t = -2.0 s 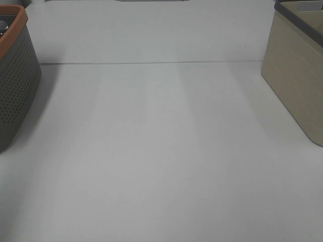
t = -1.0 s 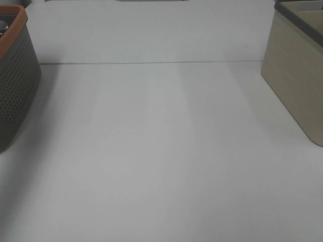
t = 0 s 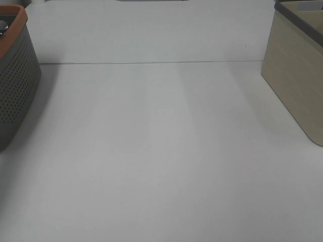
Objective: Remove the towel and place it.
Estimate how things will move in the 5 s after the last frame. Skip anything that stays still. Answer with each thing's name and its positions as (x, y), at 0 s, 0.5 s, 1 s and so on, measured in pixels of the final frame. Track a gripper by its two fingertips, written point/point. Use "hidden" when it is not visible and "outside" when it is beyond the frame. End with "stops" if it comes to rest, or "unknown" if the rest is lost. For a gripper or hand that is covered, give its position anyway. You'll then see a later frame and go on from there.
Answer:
dark grey towel: hidden hidden hidden hidden hidden hidden hidden (5, 15) (10, 13) (52, 16) (108, 28)

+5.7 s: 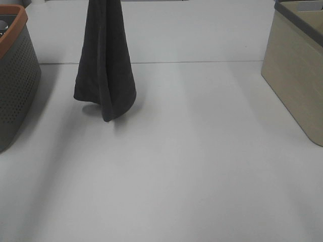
dark grey towel: (105, 65) (117, 63) (121, 62) (120, 62) (123, 59) (134, 54) (144, 49) (147, 39) (150, 35) (148, 36) (154, 51)
right gripper: outside outside (181, 107)/(202, 83) (143, 113)/(160, 98) (138, 108)/(149, 97) (162, 93)/(169, 84) (185, 78)/(190, 72) (224, 30)/(226, 27) outside outside outside

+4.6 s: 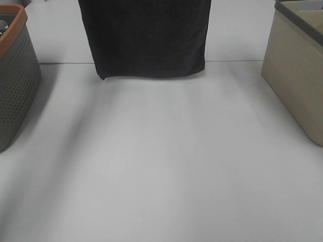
dark grey towel: (147, 36) (156, 54) (164, 72) (166, 88) (167, 105) (168, 113) (168, 118) (168, 121) stops
left gripper: outside outside (108, 49)/(105, 56) (103, 84)/(101, 90) (95, 118)/(92, 126) (91, 86)/(86, 97) (90, 50)/(82, 62) (89, 31)/(81, 44) outside outside outside
right gripper: outside outside (238, 61)/(240, 57) (239, 94)/(240, 91) (244, 133)/(245, 129) (250, 109)/(249, 101) (252, 75)/(249, 64) (254, 57)/(249, 44) outside outside (301, 17)/(295, 9)

